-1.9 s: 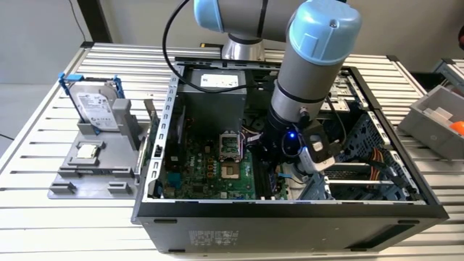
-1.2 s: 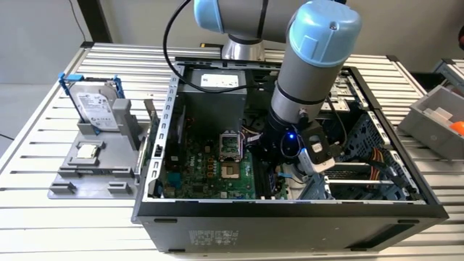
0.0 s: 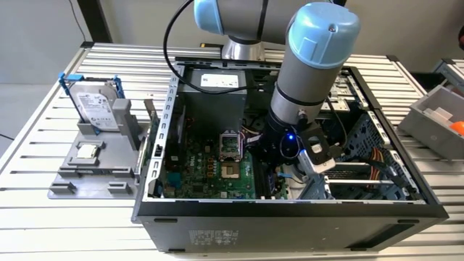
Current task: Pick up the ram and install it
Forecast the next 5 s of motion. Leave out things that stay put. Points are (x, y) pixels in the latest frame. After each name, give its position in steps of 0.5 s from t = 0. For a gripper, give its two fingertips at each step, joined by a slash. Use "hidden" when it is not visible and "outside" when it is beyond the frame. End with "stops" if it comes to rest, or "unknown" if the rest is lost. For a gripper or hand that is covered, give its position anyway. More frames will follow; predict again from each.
gripper: (269, 170)/(269, 170) (291, 168)/(251, 163) (293, 163)/(252, 159) (271, 164)/(271, 164) stops

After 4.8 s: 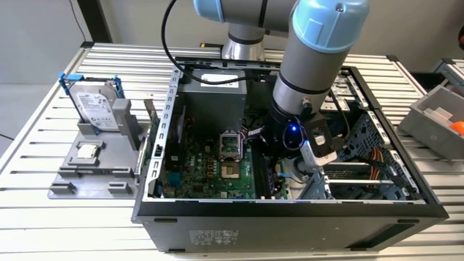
gripper: (271, 164)/(271, 164) (271, 164)/(271, 164) (271, 164)/(271, 164) (271, 164)/(271, 164) (270, 165)/(270, 165) (270, 165)/(270, 165) (270, 165)/(270, 165) (270, 165)/(270, 165) (270, 166)/(270, 166) (270, 166)/(270, 166) (292, 164)/(251, 160)

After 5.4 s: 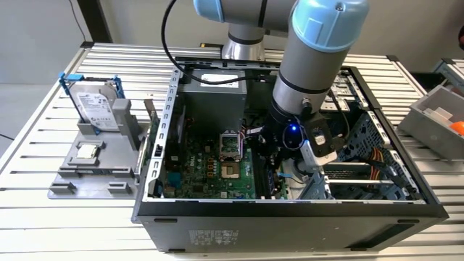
gripper: (292, 163)/(252, 159) (295, 158)/(253, 153) (296, 155)/(254, 151) (273, 157)/(273, 157) stops

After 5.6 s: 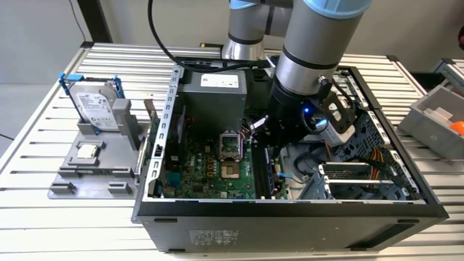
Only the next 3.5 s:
gripper: (273, 154)/(273, 154) (273, 152)/(273, 152) (275, 146)/(275, 146) (274, 146)/(274, 146) (275, 145)/(275, 145) stops

